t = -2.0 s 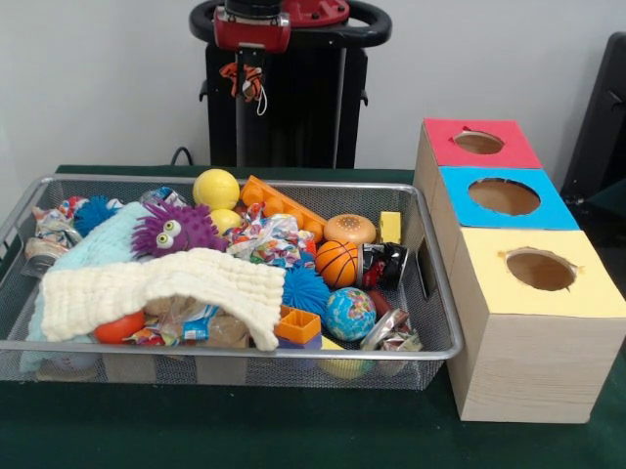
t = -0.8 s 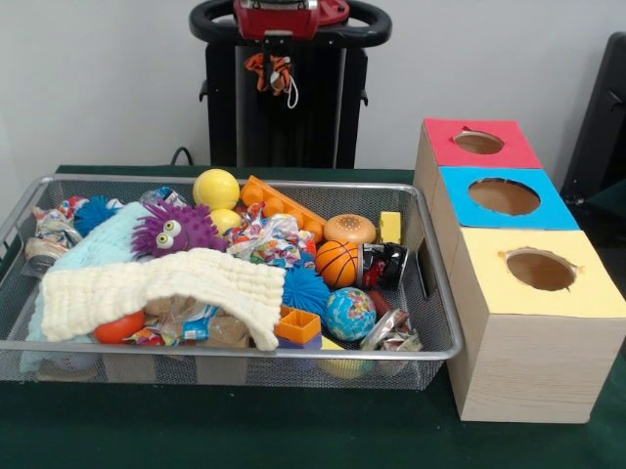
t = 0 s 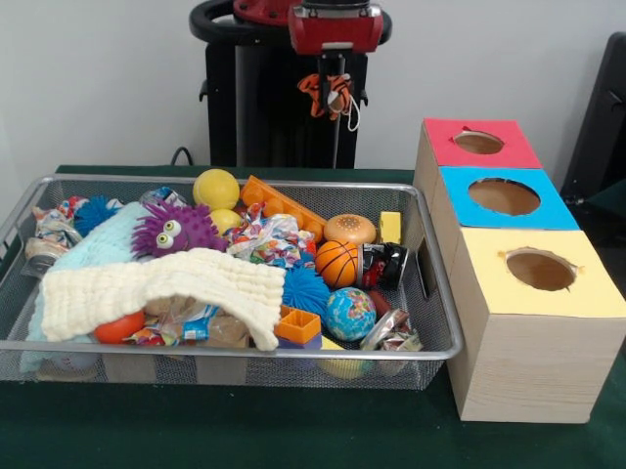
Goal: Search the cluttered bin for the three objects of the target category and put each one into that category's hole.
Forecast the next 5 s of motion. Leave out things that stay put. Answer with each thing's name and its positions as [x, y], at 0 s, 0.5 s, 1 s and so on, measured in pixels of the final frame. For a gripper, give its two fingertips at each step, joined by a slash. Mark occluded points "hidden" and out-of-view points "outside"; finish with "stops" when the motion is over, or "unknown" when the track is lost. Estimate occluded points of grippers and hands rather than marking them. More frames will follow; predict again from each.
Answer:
orange plush tiger: [327, 95] [352, 87] [355, 86] [363, 93] [417, 100] [439, 97] [436, 99] [417, 106] [404, 107] [419, 105] [445, 101]
gripper: [340, 106]/[330, 107] [365, 99]/[354, 99] [369, 97]/[358, 98] [375, 105]/[364, 105] [427, 111]/[417, 113] [460, 106]/[450, 107] [448, 109]/[438, 110] [425, 118]/[415, 119] [412, 120]/[402, 120] [425, 118]/[415, 118] [454, 114]/[444, 114]

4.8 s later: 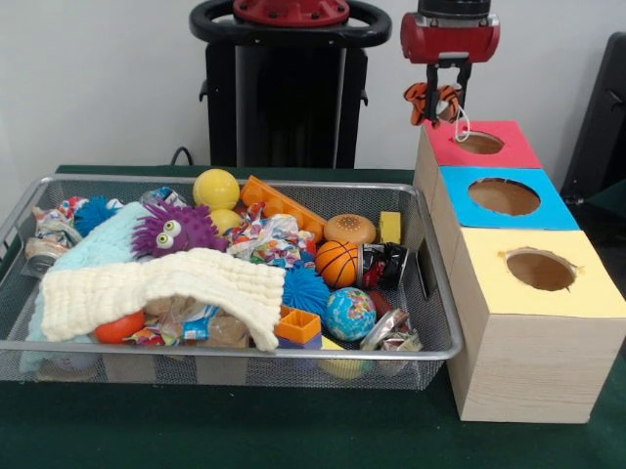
orange plush tiger: [433, 104] [457, 99] [458, 105] [444, 112] [443, 112] [448, 112] [465, 108] [481, 105] [482, 102] [477, 98] [474, 97]
gripper: [441, 116]/[432, 116] [466, 110]/[456, 111] [466, 116]/[456, 116] [451, 124]/[442, 125] [450, 124]/[441, 125] [455, 124]/[446, 124] [468, 121]/[458, 122] [487, 116]/[478, 117] [489, 114]/[480, 114] [483, 110]/[474, 109] [480, 109]/[471, 108]

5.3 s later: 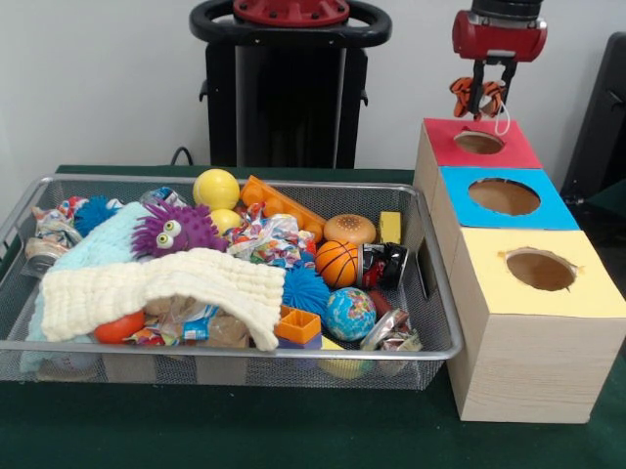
orange plush tiger: [477, 98] [483, 107] [493, 136] [493, 143] [504, 129] [505, 116] [488, 121] [472, 129] [468, 135] [468, 137] [464, 139]
gripper: [483, 109]/[474, 109] [489, 118]/[479, 118] [504, 144]/[494, 144] [502, 157]/[492, 157] [511, 142]/[501, 142] [512, 127]/[503, 128] [497, 132]/[488, 132] [472, 139]/[462, 138] [486, 139]/[453, 139] [486, 144]/[453, 144] [483, 148]/[449, 148]

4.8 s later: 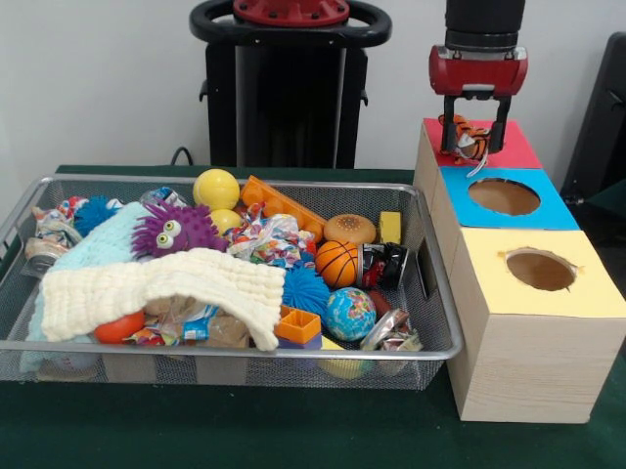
orange plush tiger: [464, 139] [466, 140] [474, 138] [476, 136] [478, 134] [478, 131] [476, 130] [475, 130] [478, 118] [486, 111] [488, 109]
gripper: [482, 147]/[449, 147] [487, 148]/[453, 148] [500, 145]/[467, 146] [508, 143]/[476, 144] [509, 143]/[478, 144] [498, 138]/[467, 139] [491, 136]/[460, 137] [491, 135]/[460, 136] [494, 118]/[464, 119] [500, 83]/[470, 83] [501, 81]/[471, 81]

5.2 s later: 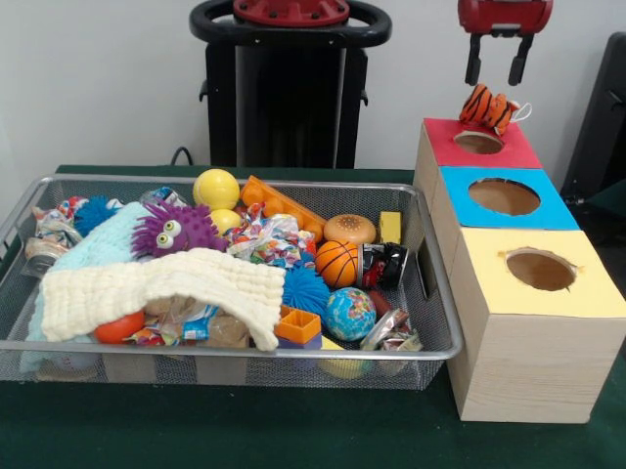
gripper: [501, 81]/[471, 81] [499, 80]/[469, 81] [496, 75]/[466, 75] [508, 57]/[479, 57] [498, 52]/[468, 52] [476, 58]/[448, 56] [468, 59]/[441, 57] [477, 57]/[450, 54] [486, 57]/[458, 54] [492, 58]/[464, 53] [487, 65]/[460, 60]

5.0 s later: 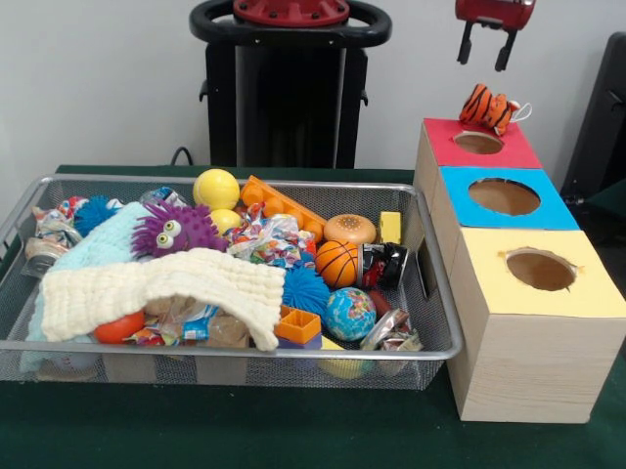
gripper: [487, 65]/[460, 60] [478, 76]/[452, 71] [478, 74]/[454, 68] [476, 75]/[453, 68] [467, 83]/[444, 75] [461, 95]/[438, 86] [460, 97]/[438, 88] [469, 96]/[446, 88] [478, 99]/[455, 91] [507, 107]/[483, 101] [526, 104]/[500, 99]

